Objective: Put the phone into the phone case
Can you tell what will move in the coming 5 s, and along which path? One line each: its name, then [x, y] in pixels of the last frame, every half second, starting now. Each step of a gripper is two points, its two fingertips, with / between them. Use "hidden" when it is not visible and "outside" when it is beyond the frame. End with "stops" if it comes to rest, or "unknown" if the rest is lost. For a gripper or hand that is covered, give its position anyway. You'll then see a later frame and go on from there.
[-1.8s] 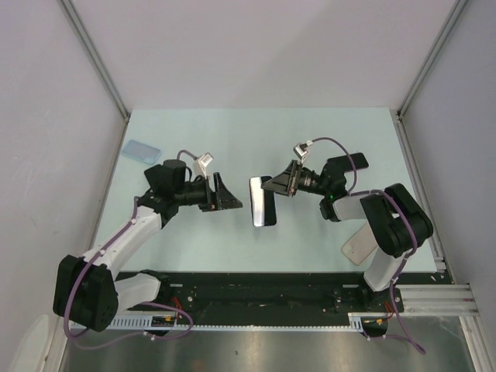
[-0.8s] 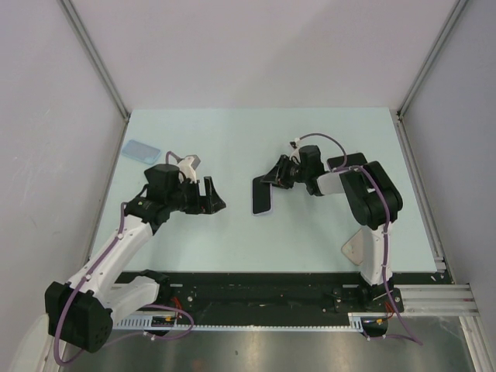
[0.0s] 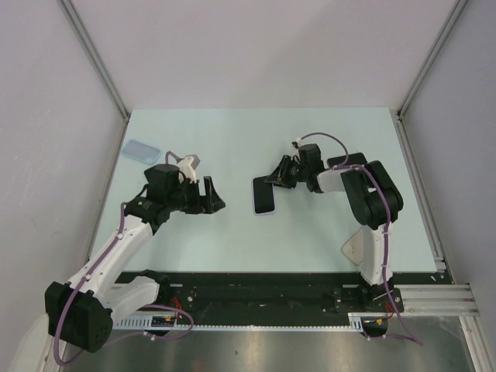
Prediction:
black phone: [159, 182] [159, 182] [159, 182] [159, 182] [159, 182] [159, 182] [166, 189] [190, 205] [212, 214] [215, 218] [216, 218]
robot's left gripper: [204, 203]/[223, 204] [195, 204]/[216, 203] [160, 206]/[179, 193] [147, 186]/[167, 172] [147, 190]/[168, 179] [150, 193]/[170, 184] [160, 197]/[176, 189] [189, 218]/[204, 210] [207, 226]/[220, 218] [210, 229]/[222, 221] [211, 230]/[223, 222]
robot's right gripper: [267, 180]/[270, 182] [268, 175]/[284, 182] [272, 174]/[292, 177] [277, 179]/[299, 179] [280, 183]/[301, 182] [281, 182]/[303, 183] [279, 185]/[300, 187] [260, 188]/[277, 191] [244, 195]/[252, 199] [230, 204]/[237, 208] [221, 207]/[227, 210]

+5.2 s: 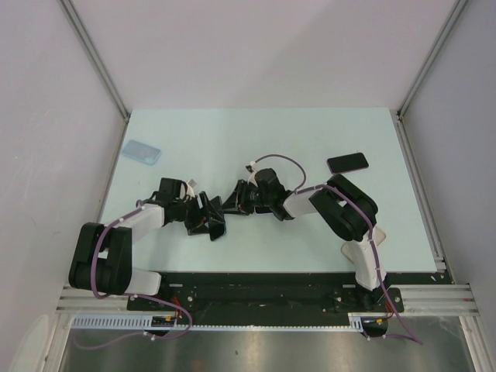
black phone: [216, 219] [216, 221] [217, 223] [217, 225] [216, 228] [217, 229] [218, 230] [219, 231] [221, 234] [232, 230] [241, 225]
light blue phone case: [141, 152] [141, 152] [141, 152] [141, 152] [141, 152] [141, 152] [158, 168] [173, 180] [173, 180] [180, 197] [191, 211]
robot's left gripper: [211, 230]/[223, 222] [208, 231]/[224, 221] [181, 184]/[200, 173] [149, 147]/[168, 137] [149, 152]/[167, 144] [151, 164]/[168, 156] [177, 176]/[194, 168] [165, 152]/[184, 145] [162, 169]/[180, 162] [160, 193]/[179, 185] [180, 218]/[198, 213]
robot's right gripper: [220, 209]/[224, 211] [222, 212]/[222, 212] [225, 216]/[225, 216] [226, 218]/[226, 218] [223, 221]/[224, 221] [223, 221]/[224, 221] [224, 220]/[225, 221] [224, 223]/[224, 223] [226, 225]/[227, 225] [239, 219]/[240, 219] [247, 215]/[247, 215]

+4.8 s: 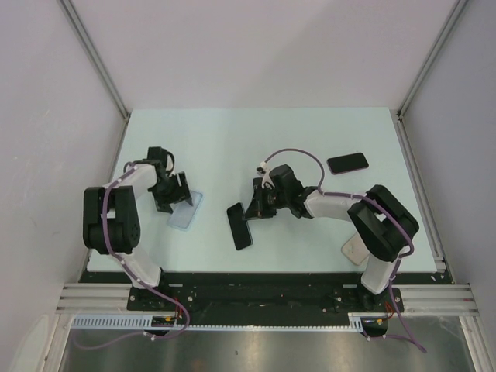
black phone: [239, 226] [244, 222] [249, 217] [250, 214] [241, 216] [238, 218] [236, 218] [236, 217] [235, 217] [231, 220] [230, 222]
light blue phone case: [185, 210] [203, 212] [220, 215] [229, 217] [229, 217] [231, 217] [234, 217] [235, 217] [235, 218] [232, 221] [230, 223]
robot's left gripper: [174, 211]/[191, 205] [187, 217]/[197, 215] [216, 217]/[216, 217] [217, 219]/[227, 217] [214, 216]/[214, 216] [217, 222]/[217, 222] [219, 223]/[219, 223] [223, 227]/[223, 227] [222, 231]/[222, 231] [222, 234]/[222, 234] [218, 226]/[222, 225]
robot's right gripper: [245, 217]/[245, 217] [249, 210]/[249, 210] [259, 210]/[260, 210] [257, 204]/[258, 204] [248, 209]/[249, 209] [245, 212]/[245, 212] [245, 209]/[245, 210] [245, 208]/[246, 209] [241, 211]/[242, 211] [238, 212]/[238, 212] [238, 215]/[239, 216]

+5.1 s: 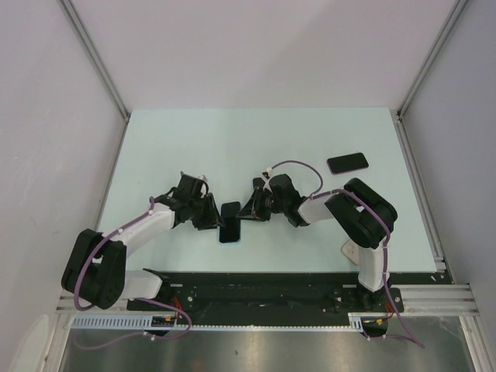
robot's right gripper: [237, 215]/[240, 217] [239, 215]/[246, 218] [237, 222]/[245, 224] [236, 222]/[243, 225] [240, 223]/[245, 225] [241, 224]/[244, 225] [242, 225]/[243, 225] [241, 225]/[242, 225] [241, 223]/[241, 223] [240, 222]/[241, 222] [236, 219]/[244, 221]

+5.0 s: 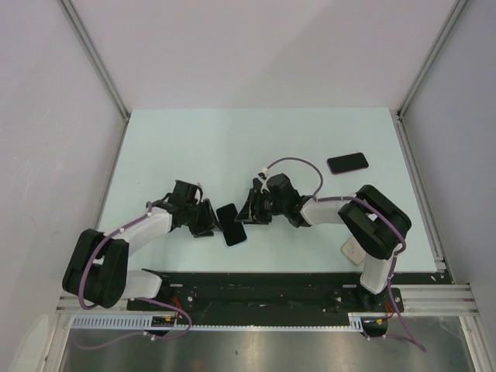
black phone: [231, 225] [232, 225] [230, 225] [229, 225] [230, 225] [231, 226] [230, 213] [229, 204] stops
light blue phone case: [231, 226] [232, 226] [230, 225] [229, 225] [230, 226] [231, 227] [230, 213] [229, 204] stops
robot's left gripper: [214, 233]/[222, 229] [215, 225]/[223, 221] [219, 227]/[223, 224] [219, 227]/[221, 225] [220, 227]/[222, 226] [220, 227]/[222, 226] [212, 222]/[224, 214] [220, 207]/[228, 202] [227, 203]/[227, 202] stops
robot's right gripper: [236, 219]/[244, 221] [238, 218]/[247, 220] [230, 222]/[240, 223] [227, 216]/[234, 221] [229, 219]/[233, 222] [234, 222]/[235, 222] [236, 217]/[236, 218] [234, 199]/[234, 199] [233, 203]/[233, 206] [237, 221]/[238, 224] [238, 224]/[238, 224]

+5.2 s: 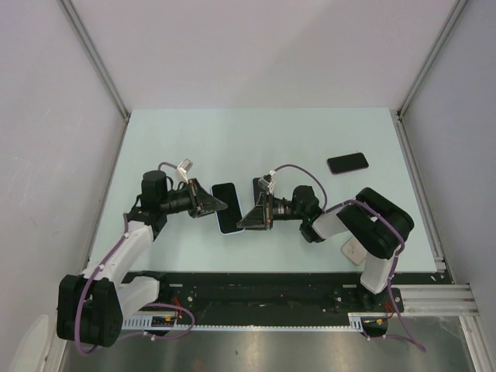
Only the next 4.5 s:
black phone: [228, 208] [232, 213] [238, 218] [241, 221] [241, 221] [243, 221] [243, 216] [244, 211] [240, 208] [237, 200]
light blue phone case: [228, 208] [232, 213] [238, 218] [241, 221] [241, 221] [243, 221] [243, 216] [244, 211] [240, 208] [237, 200]
robot's left gripper: [225, 206]/[226, 205] [230, 211]/[230, 211] [239, 219]/[240, 219] [240, 219]/[240, 219] [240, 219]/[241, 219] [242, 219]/[242, 219] [243, 218]/[243, 218] [242, 209]/[243, 208] [240, 208]/[241, 207] [235, 199]/[236, 198]
robot's right gripper: [237, 224]/[238, 225] [246, 210]/[248, 212] [247, 206]/[248, 207] [248, 204]/[248, 205] [247, 204]/[250, 203] [250, 198]/[250, 198] [250, 198]/[254, 198] [248, 197]/[251, 199] [248, 198]/[250, 199] [264, 185]/[277, 192]

